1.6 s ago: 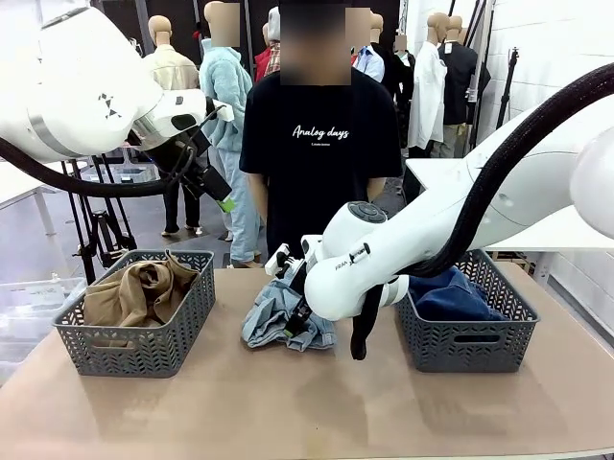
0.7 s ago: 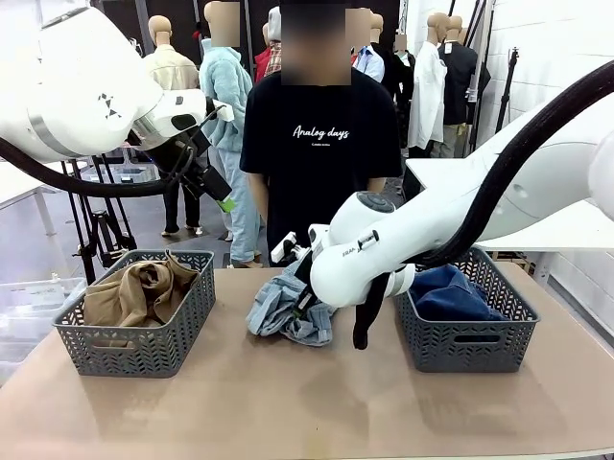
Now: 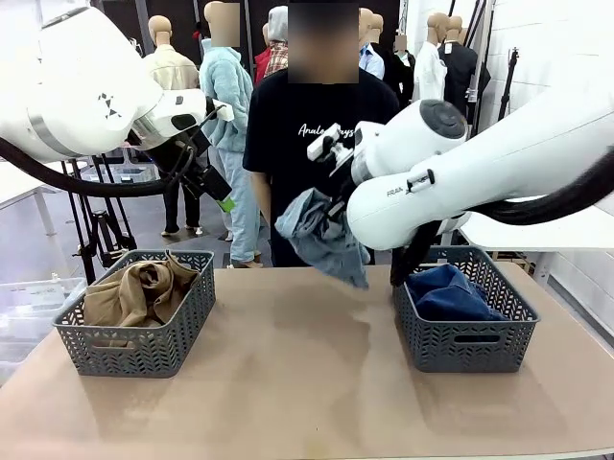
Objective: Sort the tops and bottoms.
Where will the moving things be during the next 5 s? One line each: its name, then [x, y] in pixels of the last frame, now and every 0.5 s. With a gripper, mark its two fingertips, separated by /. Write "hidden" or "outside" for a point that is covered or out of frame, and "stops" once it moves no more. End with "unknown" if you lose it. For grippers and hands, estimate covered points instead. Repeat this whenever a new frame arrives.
light blue denim garment: [324, 236] [326, 224] [328, 213] [328, 211] [328, 211] [328, 211] [328, 211] [328, 211] [328, 211] [328, 211] [349, 193]
robot's right gripper: [330, 212]/[327, 215] [333, 179]/[330, 182] [333, 185]/[330, 188] [333, 184]/[330, 188] [333, 184]/[330, 188] [333, 184]/[330, 188] [333, 184]/[330, 188] [333, 184]/[330, 188] [333, 184]/[330, 188] [333, 184]/[330, 188] [340, 179]/[337, 183]

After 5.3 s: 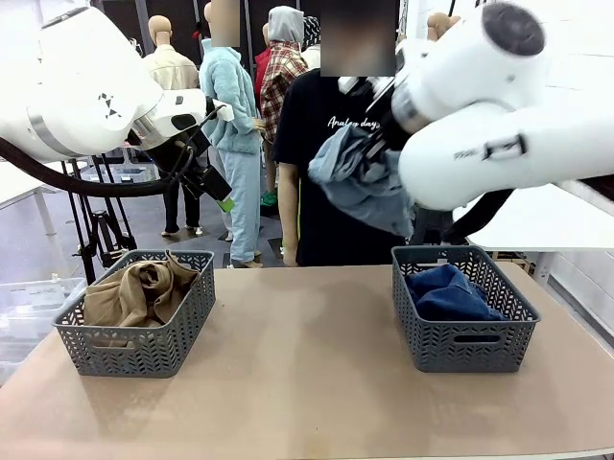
light blue denim garment: [366, 179] [420, 187] [459, 233] [458, 246] [457, 260] [449, 279] stops
robot's right gripper: [374, 146]/[370, 149] [444, 154]/[440, 157] [466, 201]/[462, 204] [466, 203]/[462, 206] [469, 250]/[465, 252] [456, 288]/[452, 289] [457, 291]/[453, 293] [467, 261]/[447, 270] [474, 243]/[441, 259] stops

